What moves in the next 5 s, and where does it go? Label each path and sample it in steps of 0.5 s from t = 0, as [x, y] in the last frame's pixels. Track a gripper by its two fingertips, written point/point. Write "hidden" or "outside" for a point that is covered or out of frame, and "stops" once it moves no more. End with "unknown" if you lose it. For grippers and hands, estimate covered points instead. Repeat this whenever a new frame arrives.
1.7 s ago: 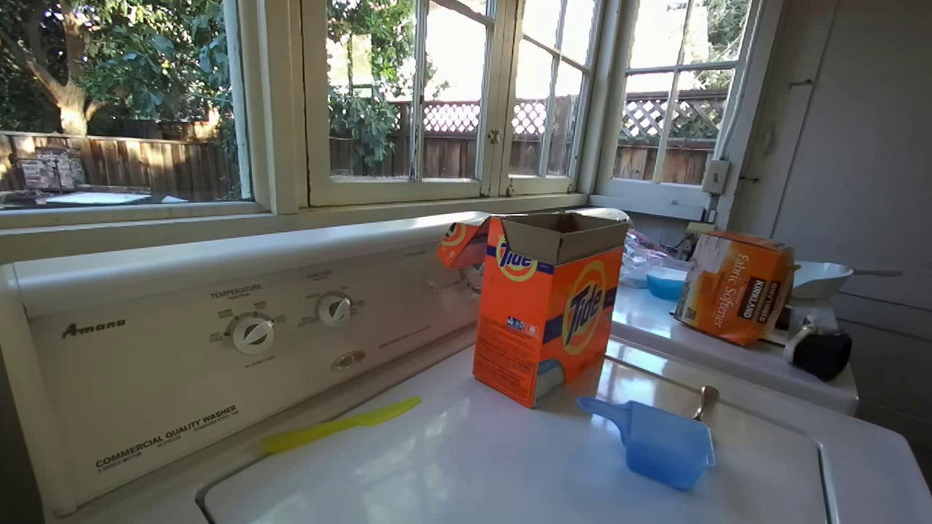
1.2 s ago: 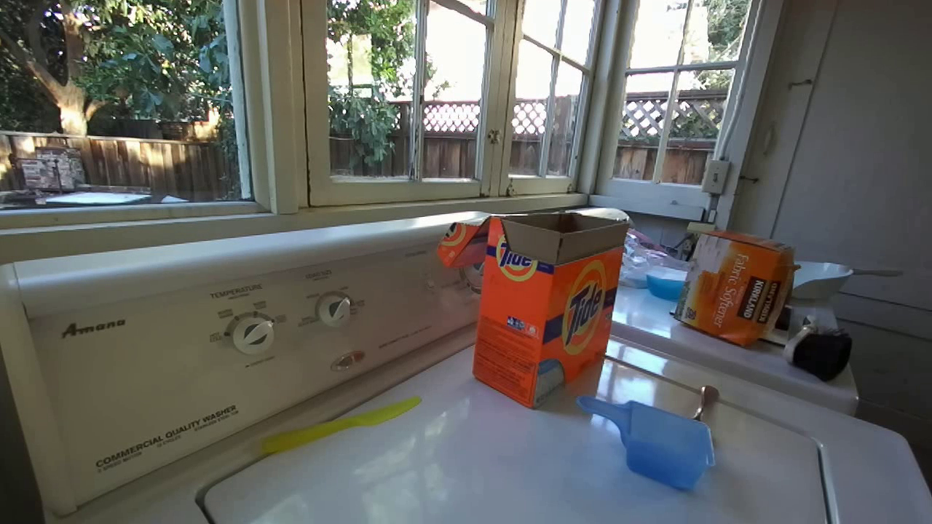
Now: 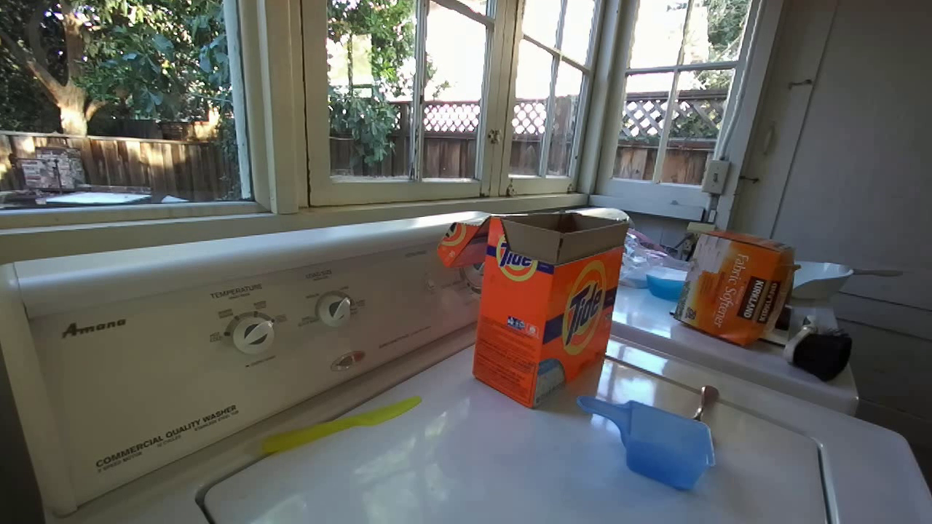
gripper: outside outside outside outside outside outside/[926, 276] [931, 299]/[855, 293] [887, 335]/[804, 320] [878, 377]/[785, 358] [851, 398]/[758, 376] [850, 394]/[757, 371]

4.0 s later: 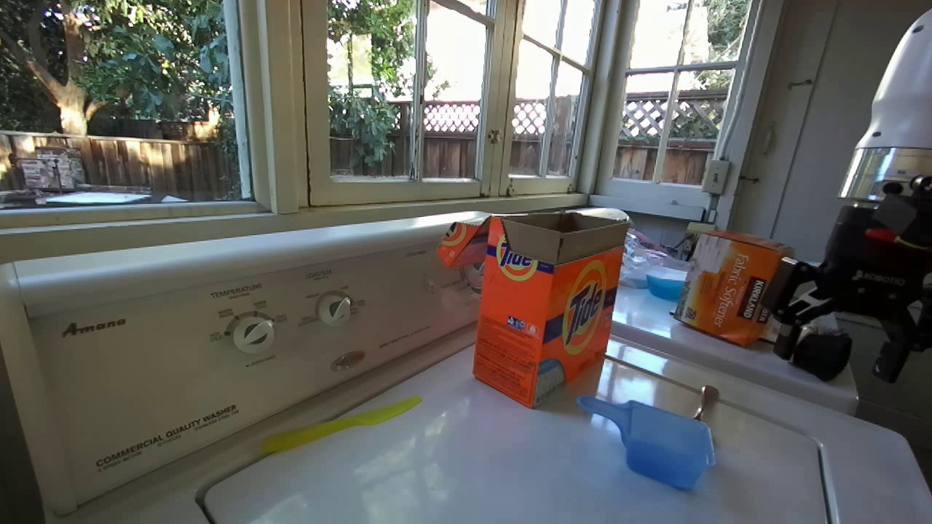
gripper: [878, 377]/[785, 358] [851, 398]/[758, 376] [850, 394]/[757, 371] [840, 390]/[746, 360] [829, 398]/[736, 363] [814, 419]/[725, 382] [794, 420]/[712, 384] [769, 424]/[690, 388] [738, 428]/[673, 397] [715, 421]/[672, 400] [721, 419]/[670, 395]

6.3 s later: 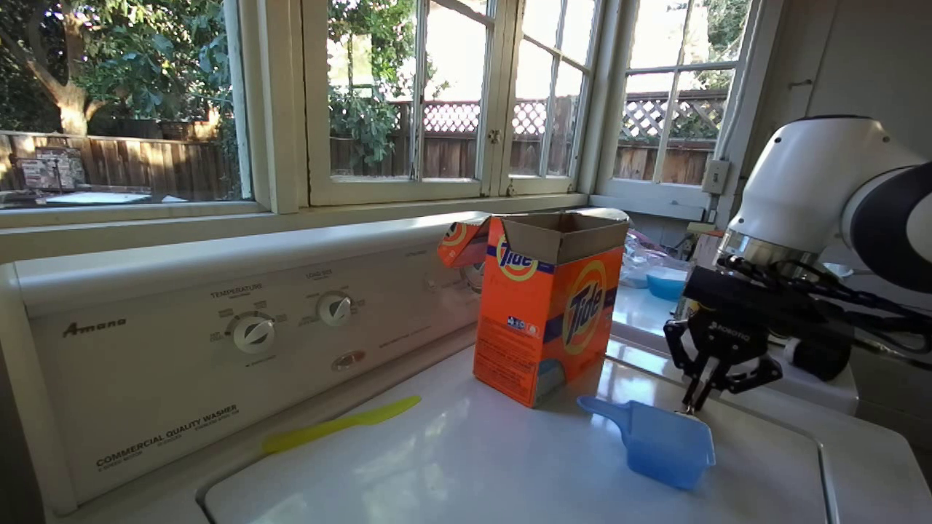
metal spoon: [696, 397] [695, 382] [693, 367] [691, 369] [689, 373] [686, 377] [667, 381] [659, 380] [648, 376] [652, 371] [670, 392]
gripper: [695, 406]/[688, 403] [691, 392]/[684, 389] [690, 371]/[683, 367] [694, 370]/[686, 367] [689, 373]/[681, 370] [678, 382]/[670, 379] [660, 386]/[652, 383] [650, 383]/[643, 380] [643, 372]/[636, 369] [647, 364]/[641, 361] [664, 384]/[657, 380]

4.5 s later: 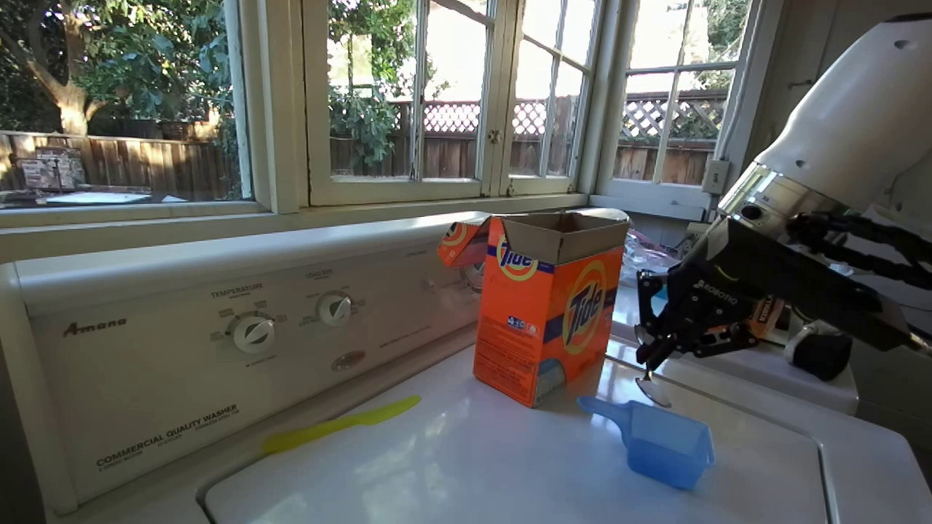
metal spoon: [651, 370] [669, 390] [686, 423] [686, 423] [673, 376] [668, 366] [664, 361] [659, 363] [655, 367] [649, 366] [643, 356]
gripper: [647, 365]/[640, 361] [660, 376]/[653, 372] [681, 419]/[674, 415] [679, 414]/[671, 410] [667, 373]/[660, 369] [661, 347]/[654, 343] [656, 348]/[649, 343] [656, 362]/[650, 358] [651, 364]/[645, 360] [645, 356]/[639, 351] [638, 346]/[632, 342]

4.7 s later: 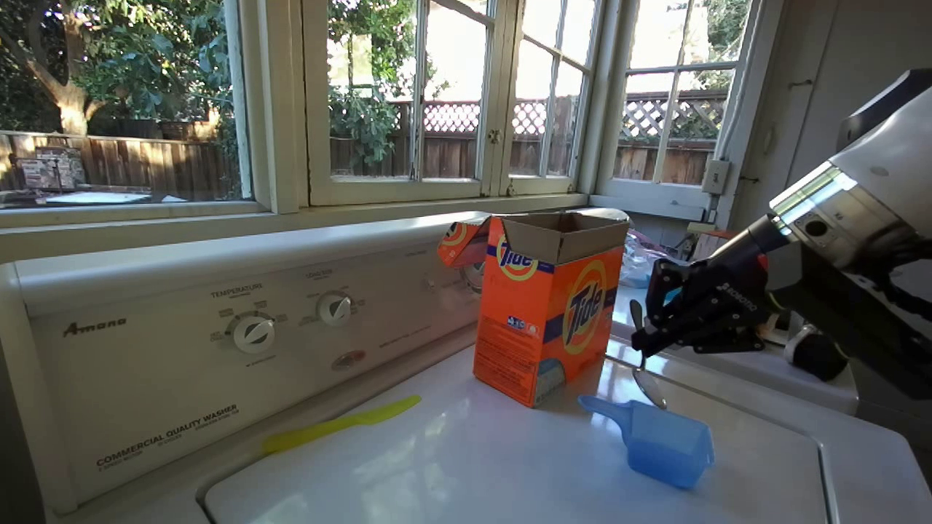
metal spoon: [645, 361] [642, 351] [642, 338] [644, 328] [655, 339] [660, 347] [665, 355] [669, 362] [670, 361] [671, 356] [671, 352]
gripper: [641, 350]/[635, 346] [638, 341]/[632, 337] [639, 327]/[633, 323] [641, 317]/[635, 313] [651, 328]/[646, 324] [659, 336]/[653, 332] [661, 339]/[655, 336] [664, 346]/[658, 343] [665, 343]/[659, 340] [666, 338]/[660, 335] [667, 335]/[660, 332]

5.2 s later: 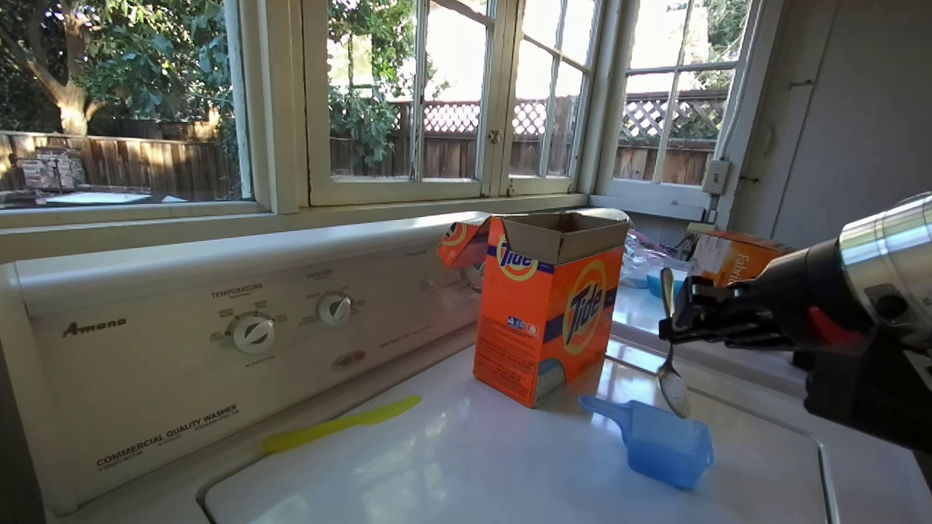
metal spoon: [671, 351] [670, 351] [668, 349] [666, 345] [666, 340] [666, 336] [666, 331] [666, 326] [666, 324] stops
gripper: [667, 333]/[661, 331] [667, 332]/[660, 330] [665, 331]/[659, 329] [662, 326]/[656, 324] [663, 321]/[656, 318] [663, 321]/[656, 318] [662, 314]/[656, 312] [662, 310]/[656, 308] [662, 308]/[656, 306] [663, 303]/[657, 301] [664, 301]/[658, 299]

